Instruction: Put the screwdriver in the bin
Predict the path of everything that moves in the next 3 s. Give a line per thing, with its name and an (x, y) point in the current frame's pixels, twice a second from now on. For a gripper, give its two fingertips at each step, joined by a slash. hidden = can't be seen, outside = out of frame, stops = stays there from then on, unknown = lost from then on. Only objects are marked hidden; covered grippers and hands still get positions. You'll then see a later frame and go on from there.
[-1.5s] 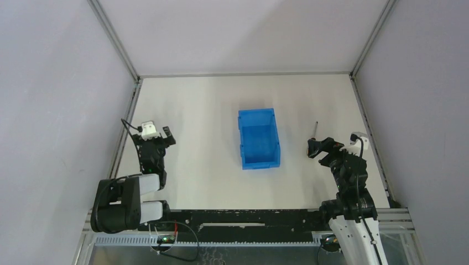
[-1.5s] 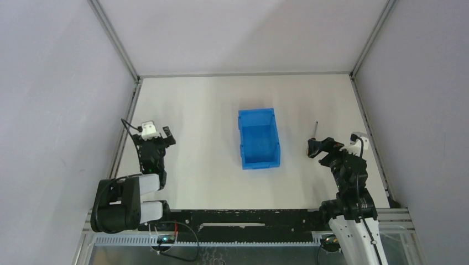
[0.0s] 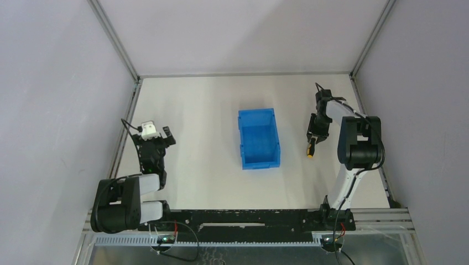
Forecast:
black and yellow screwdriver: (313, 140) (318, 132) (294, 115) (256, 123) (258, 144) stops
right gripper: (309, 143)/(316, 144) (313, 135)/(319, 136) (292, 118)/(298, 118) (255, 125)/(260, 123) (256, 145)/(261, 142) (252, 142)/(260, 141) (244, 126)/(262, 130)

